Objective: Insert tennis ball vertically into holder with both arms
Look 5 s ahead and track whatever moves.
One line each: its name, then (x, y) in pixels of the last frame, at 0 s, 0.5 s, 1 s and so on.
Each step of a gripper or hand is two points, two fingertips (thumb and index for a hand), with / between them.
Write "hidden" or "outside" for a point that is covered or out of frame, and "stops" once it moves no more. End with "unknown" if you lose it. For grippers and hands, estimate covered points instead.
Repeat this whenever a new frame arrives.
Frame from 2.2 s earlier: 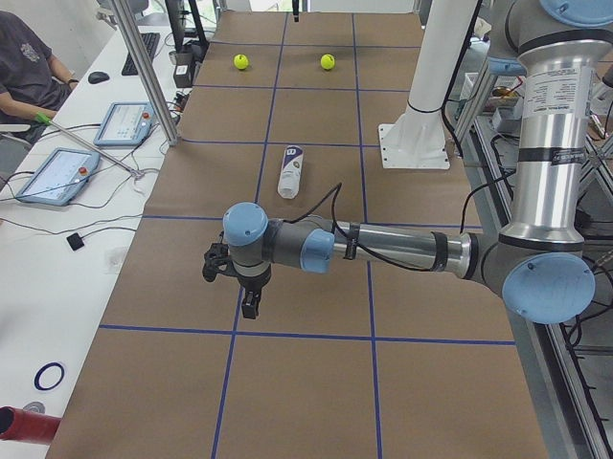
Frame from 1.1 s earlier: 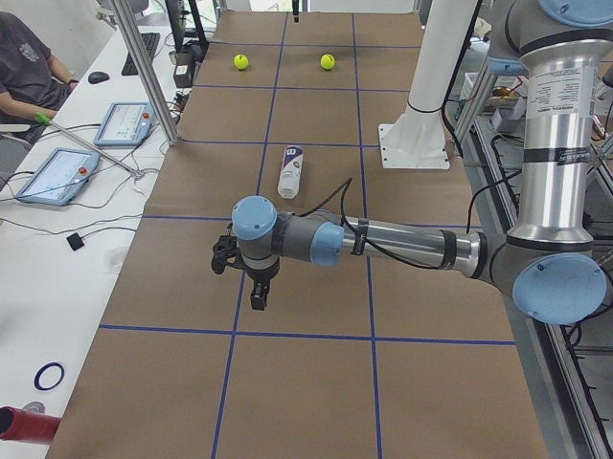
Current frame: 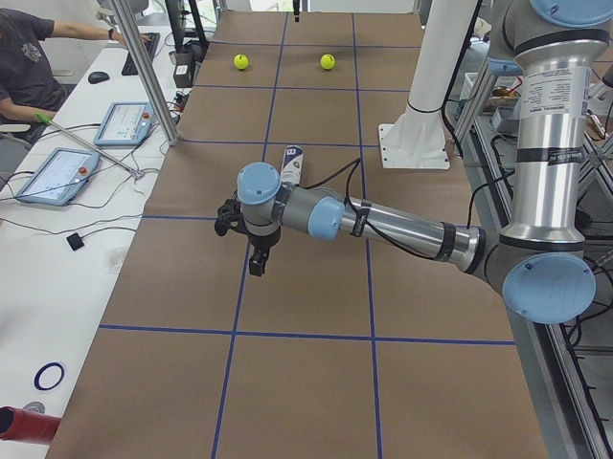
human hand on the right: (131, 46)/(147, 40) (122, 47)/(136, 42) (113, 47)/(125, 44) (104, 50)/(114, 49) (90, 69)/(98, 69) (76, 88)/(82, 89) stops
robot's left gripper: (259, 247)/(273, 221) (254, 201)/(273, 181) (255, 175)/(274, 156) (259, 166)/(278, 148) (261, 151)/(282, 137) (272, 134)/(294, 126) (271, 130)/(294, 126) (274, 131)/(296, 127) (276, 130)/(299, 127) (282, 133)/(304, 132) (283, 135)/(305, 139)

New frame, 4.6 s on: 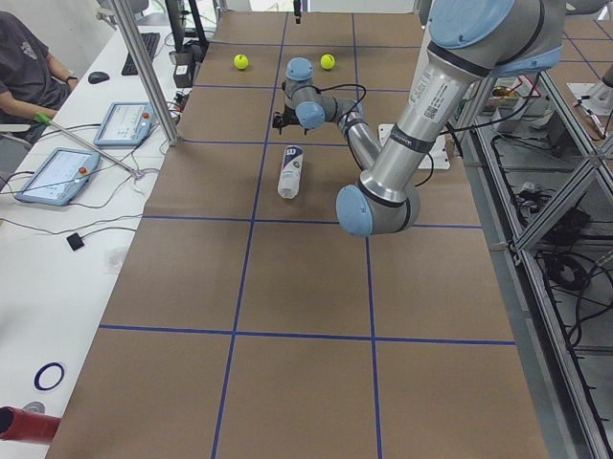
white tennis ball can: (290, 172) (290, 172) (290, 172) (290, 172) (290, 172) (290, 172) (290, 172) (290, 170) (288, 154) (286, 138) (285, 117)
robot's left gripper: (282, 133)/(304, 134) (283, 134)/(305, 139) (285, 136)/(306, 142) (283, 143)/(304, 148) (284, 146)/(305, 151) (284, 148)/(305, 154) (282, 150)/(303, 156) (283, 151)/(303, 157) (284, 146)/(301, 151) (277, 115)/(294, 119) (275, 85)/(292, 85)

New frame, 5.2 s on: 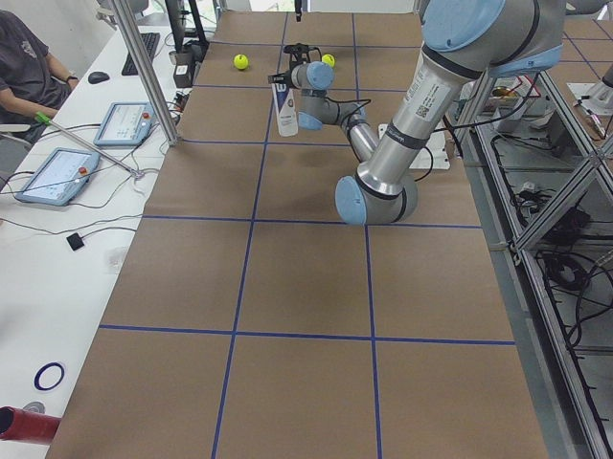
white tennis ball can: (284, 108) (282, 102) (287, 100) (291, 114) (295, 119) (297, 120) stops
robot's left gripper: (272, 80)/(290, 79) (271, 75)/(289, 71) (276, 80)/(294, 76) (280, 96)/(298, 92) (286, 102)/(304, 98) (287, 101)/(305, 98) stops
robot's right gripper: (300, 22)/(301, 17) (299, 21)/(300, 16) (298, 21)/(297, 16) (298, 25)/(295, 21) (298, 27)/(295, 23) (298, 27)/(295, 23) (298, 28)/(295, 24) (298, 29)/(295, 25) (298, 30)/(295, 26) (299, 31)/(296, 26) (306, 42)/(303, 37)

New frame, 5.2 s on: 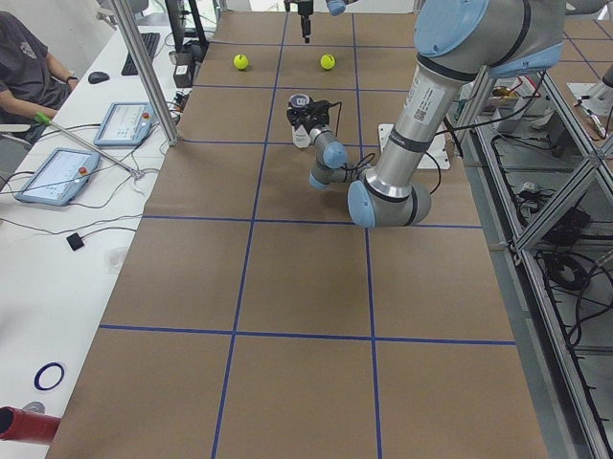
yellow tennis ball: (328, 62) (328, 62) (328, 62) (328, 62) (328, 62) (320, 61) (313, 60) (306, 60) (303, 69) (299, 77) (297, 85)
robot's right gripper: (312, 46)/(309, 41) (323, 59)/(321, 52) (328, 63)/(326, 55) (329, 66)/(327, 58) (329, 66)/(328, 60) (328, 67)/(327, 62) (317, 71)/(318, 67) (304, 62)/(308, 59) (298, 65)/(303, 63) (293, 81)/(299, 78) (294, 91)/(300, 87)

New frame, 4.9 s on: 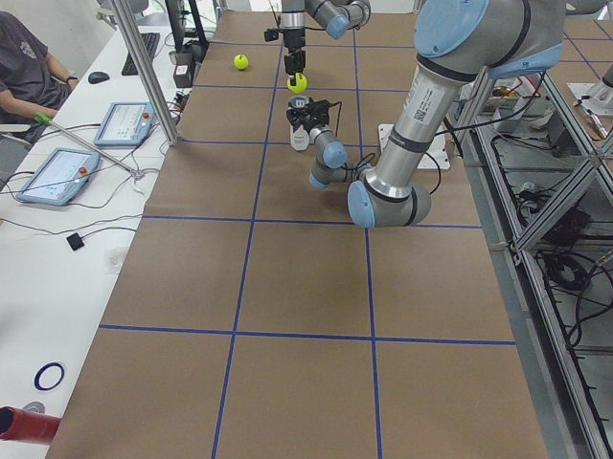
yellow tennis ball: (297, 83) (298, 90) hidden hidden hidden (299, 142) stops
robot's right gripper: (294, 89)/(300, 86) (295, 94)/(301, 90) (294, 95)/(301, 89) (293, 93)/(301, 87) (283, 77)/(291, 71) (273, 61)/(278, 54) (257, 54)/(260, 44) (245, 58)/(249, 47) (243, 65)/(248, 55) stops

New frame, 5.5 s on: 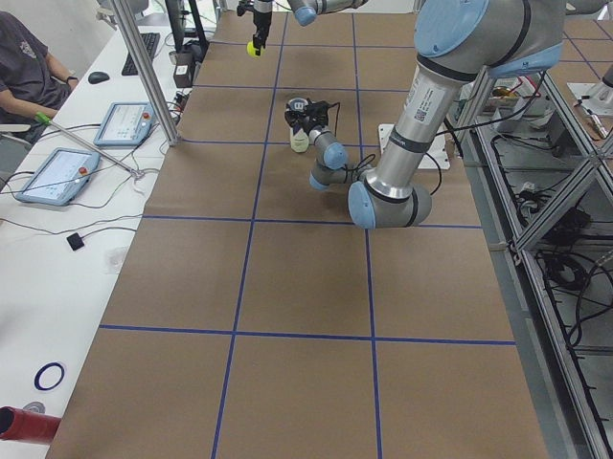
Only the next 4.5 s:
yellow tennis ball: (255, 48) (278, 59) (296, 70) (301, 78) (301, 86) (299, 94) (298, 102) hidden hidden hidden
robot's left gripper: (288, 105)/(307, 100) (288, 104)/(307, 100) (288, 105)/(307, 100) (288, 105)/(307, 100) (288, 105)/(307, 100) (288, 105)/(306, 100) (288, 105)/(307, 100) (288, 105)/(307, 100) (285, 100)/(306, 95) (271, 113)/(292, 106)
robot's right gripper: (259, 56)/(263, 50) (285, 63)/(291, 59) (301, 77)/(307, 73) (304, 90)/(310, 86) (301, 97)/(307, 93) (299, 100)/(305, 96) (296, 98)/(305, 92) (297, 96)/(306, 90) (292, 82)/(301, 77) (280, 62)/(288, 56)

